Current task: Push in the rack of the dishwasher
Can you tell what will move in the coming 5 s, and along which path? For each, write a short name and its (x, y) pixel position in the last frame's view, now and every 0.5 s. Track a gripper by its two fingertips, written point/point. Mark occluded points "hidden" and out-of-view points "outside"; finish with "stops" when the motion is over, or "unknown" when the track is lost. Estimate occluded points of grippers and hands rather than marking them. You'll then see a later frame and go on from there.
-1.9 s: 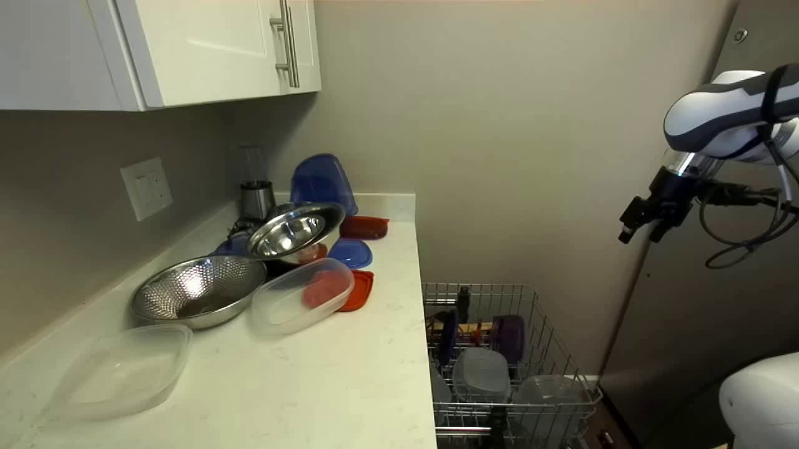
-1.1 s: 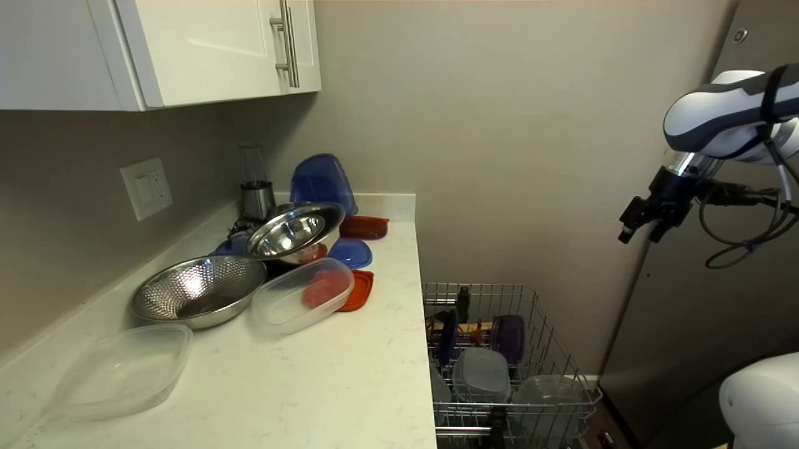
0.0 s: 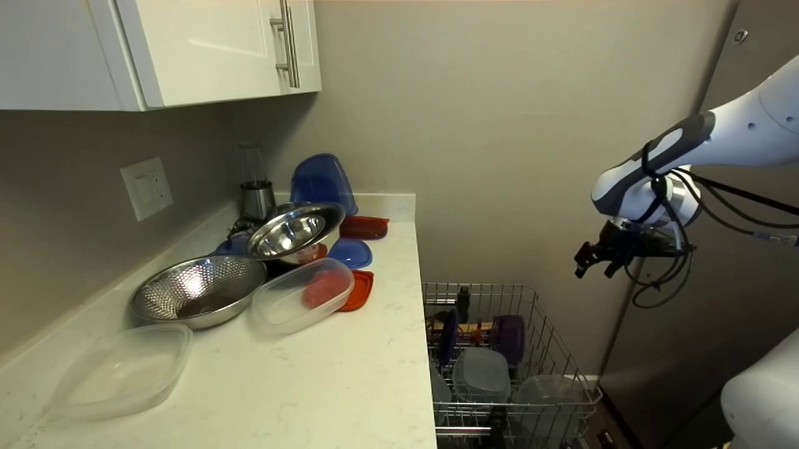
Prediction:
wire dishwasher rack with plastic containers: (489, 363) (489, 363) (489, 363) (489, 363) (489, 363) (489, 363) (489, 363) (489, 363) (485, 363) (464, 362) (436, 362)
gripper: (606, 275)/(579, 276) (591, 283)/(567, 283) (574, 298)/(551, 298) (564, 316)/(541, 315) (560, 320)/(536, 318) (561, 320)/(537, 318) (559, 325)/(535, 323) (553, 330)/(528, 327) (549, 329)/(524, 326) (529, 326)/(504, 322) (503, 324)/(478, 320)

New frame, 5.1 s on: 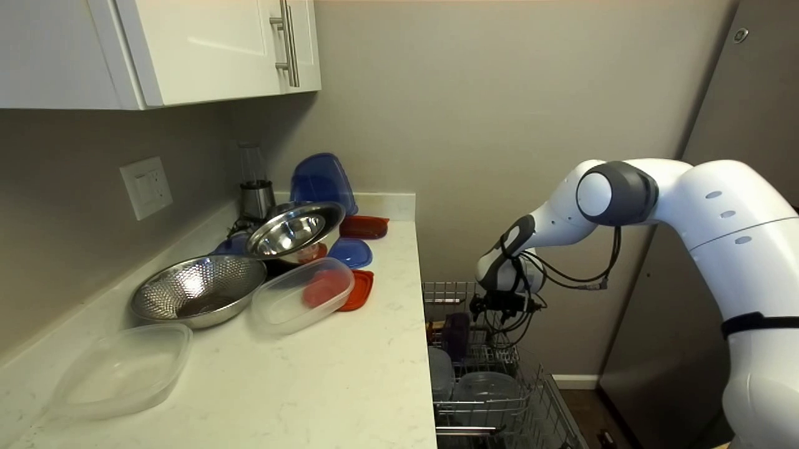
wire dishwasher rack with plastic containers: (433, 362) (416, 360) (416, 360) (416, 360) (416, 360) (414, 360) (408, 359) (387, 359) (369, 359) stops
gripper: (500, 323)/(475, 320) (475, 320)/(450, 317) (461, 322)/(437, 321) (481, 315)/(457, 315) (490, 314)/(465, 313) (494, 326)/(469, 326) (482, 328)/(458, 329) (460, 323)/(436, 323) (442, 333)/(419, 334) (441, 332)/(418, 333) (449, 328)/(426, 328)

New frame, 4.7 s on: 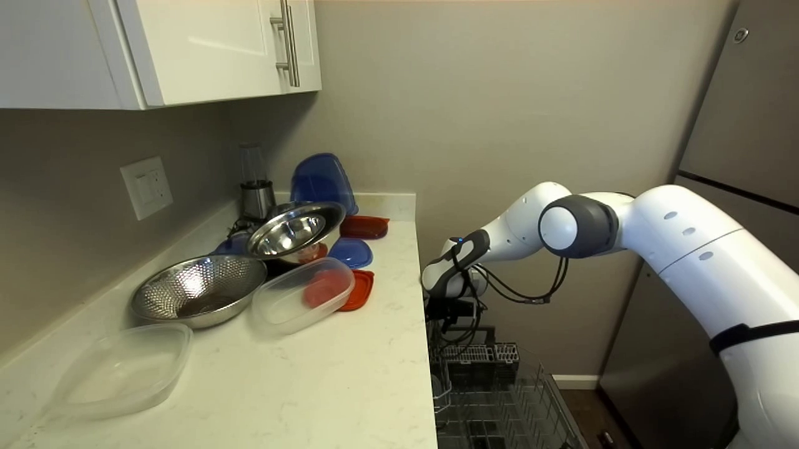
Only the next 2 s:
gripper: (442, 332)/(419, 332) (455, 322)/(433, 321) (470, 321)/(450, 317) (494, 322)/(472, 318) (509, 317)/(486, 315)

